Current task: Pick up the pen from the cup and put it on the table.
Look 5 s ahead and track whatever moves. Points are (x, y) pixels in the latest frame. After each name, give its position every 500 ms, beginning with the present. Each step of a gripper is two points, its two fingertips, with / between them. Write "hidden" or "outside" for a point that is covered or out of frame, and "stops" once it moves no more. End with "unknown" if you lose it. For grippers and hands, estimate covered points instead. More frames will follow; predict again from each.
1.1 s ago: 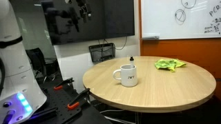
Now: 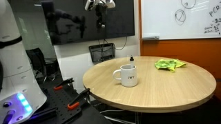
white marker pen with black cap: (132, 67) (132, 67) (132, 67) (132, 67) (132, 67) (132, 67) (132, 67) (132, 67) (132, 67) (130, 63) (127, 47)
gripper: (103, 31)/(99, 33) (109, 43)/(105, 43) (106, 43)/(103, 43) (114, 48)/(110, 47) (124, 51)/(117, 49) (130, 57)/(122, 55) (133, 59)/(125, 58) (135, 63)/(127, 61) (131, 62)/(129, 61) (130, 57)/(127, 56) (126, 34)/(124, 34)

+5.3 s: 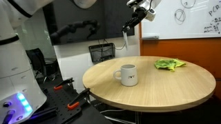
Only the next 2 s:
white marker pen with black cap: (126, 39) (113, 48) (108, 61) (116, 72) (116, 72)
gripper: (124, 32)/(122, 32) (111, 41)/(109, 40) (107, 50)/(105, 48) (118, 49)/(112, 46) (126, 41)/(119, 38)

